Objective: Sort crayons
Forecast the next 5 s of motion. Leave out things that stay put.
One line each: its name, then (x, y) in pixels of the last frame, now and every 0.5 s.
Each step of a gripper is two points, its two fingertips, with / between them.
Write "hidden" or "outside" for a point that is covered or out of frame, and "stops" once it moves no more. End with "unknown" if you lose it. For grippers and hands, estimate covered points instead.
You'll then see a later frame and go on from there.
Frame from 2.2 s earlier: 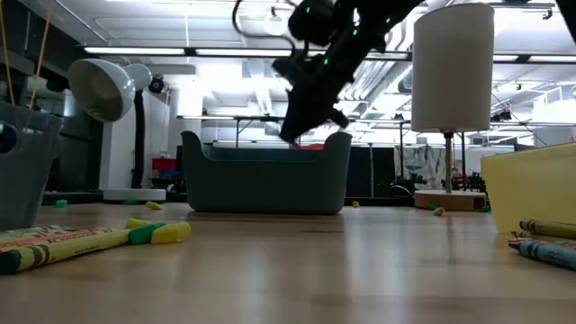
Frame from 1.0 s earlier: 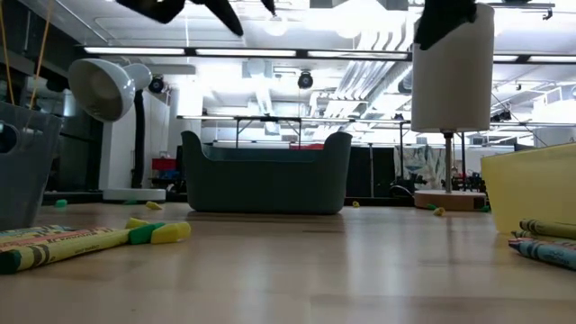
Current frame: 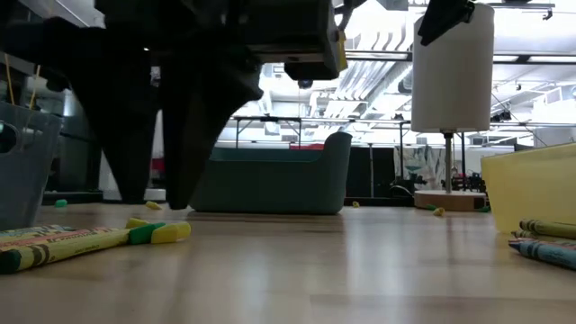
dark green crayon: (65, 248) (65, 248) (59, 246) (53, 245) (52, 244) (52, 244) (58, 244) (91, 171) (121, 61) hidden hidden
yellow crayon: (45, 241) (45, 241) (41, 241) (34, 240) (27, 240) stops
robot's left gripper: (139, 200)/(175, 204) (91, 221)/(128, 229) (96, 230)/(133, 237) (81, 236)/(119, 243) (95, 209)/(133, 215) (85, 204)/(122, 211) (66, 235)/(106, 243) (98, 240)/(100, 240) outside outside outside
robot's right gripper: (420, 38)/(422, 45) (421, 39)/(423, 46) (421, 39)/(423, 46) (421, 39)/(423, 46) (420, 39)/(423, 46) (420, 39)/(422, 46) (420, 39)/(423, 46) (421, 39)/(423, 46) (420, 36)/(420, 43) outside outside

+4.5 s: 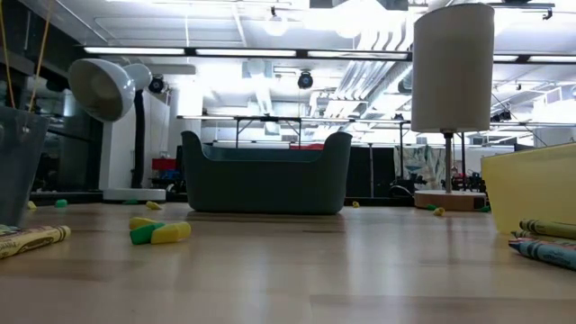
robot's right gripper: outside outside outside outside outside outside (440, 23)/(455, 63) outside (462, 56)/(485, 81) (563, 225)/outside (550, 243)/outside

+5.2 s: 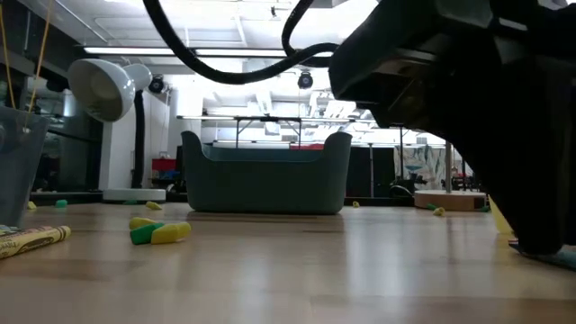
blue crayon: (549, 253) (526, 252) (508, 252) hidden hidden hidden hidden hidden hidden hidden hidden
robot's right gripper: (542, 245)/(574, 238) (543, 279)/outside (425, 164)/(426, 164) outside outside outside outside outside outside outside outside

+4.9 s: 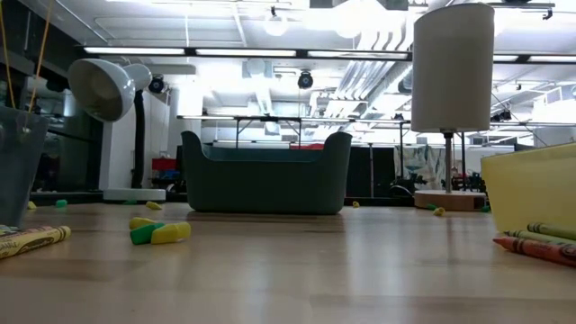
red-orange crayon: (542, 250) (542, 250) (542, 251) (539, 251) (481, 217) hidden hidden hidden (276, 74) (283, 144) hidden
blue crayon: hidden hidden hidden hidden (552, 234) (463, 261) (314, 271) (184, 270) (97, 266) (67, 263) (70, 264)
olive green crayon: (556, 231) (556, 231) (556, 231) (537, 231) (463, 228) stops
olive green crayon: (545, 239) (545, 239) (546, 240) (507, 238) (346, 228) (322, 220) (308, 216) (299, 213) stops
robot's right gripper: outside (497, 126)/(509, 137) (501, 239)/(520, 227) (504, 266)/(513, 261) (424, 212)/(425, 212) (272, 6)/(272, 7) outside outside (279, 95)/(279, 95) (275, 129)/(282, 133) (285, 66)/(299, 81)

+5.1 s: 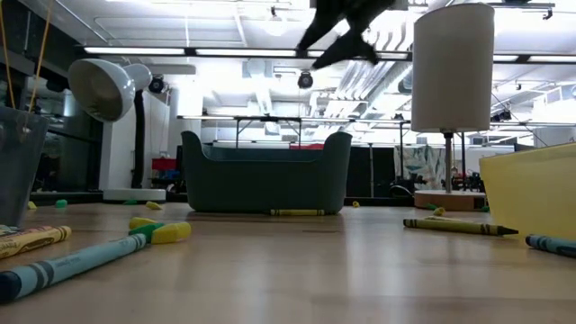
blue crayon: (70, 264) (70, 264) (70, 264) (70, 264) (126, 118) hidden hidden hidden hidden hidden hidden
yellow eraser cap: (171, 233) (171, 233) (171, 233) (171, 233) (185, 232) stops
robot's left gripper: outside (177, 49)/(202, 19) (113, 153)/(171, 135) (76, 259)/(146, 255) (130, 185)/(131, 185) outside outside outside outside outside outside
robot's right gripper: (301, 51)/(314, 67) (385, 56)/(400, 65) (401, 66)/(414, 71) (401, 66)/(413, 70) (402, 65)/(412, 69) outside outside outside outside (566, 56)/(566, 56) outside

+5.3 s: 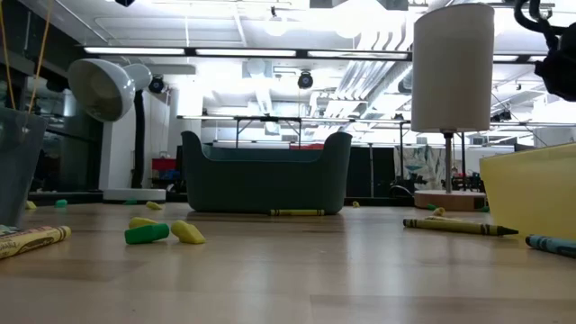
yellow-green crayon: (457, 223) (457, 223) (457, 223) (425, 185) (384, 138) (360, 110) hidden hidden hidden hidden hidden
robot's right gripper: outside (461, 29)/(489, 61) (421, 187)/(449, 189) (431, 226)/(454, 224) (416, 212)/(418, 212) outside outside outside outside outside/(3, 7) (296, 47)/(301, 70)

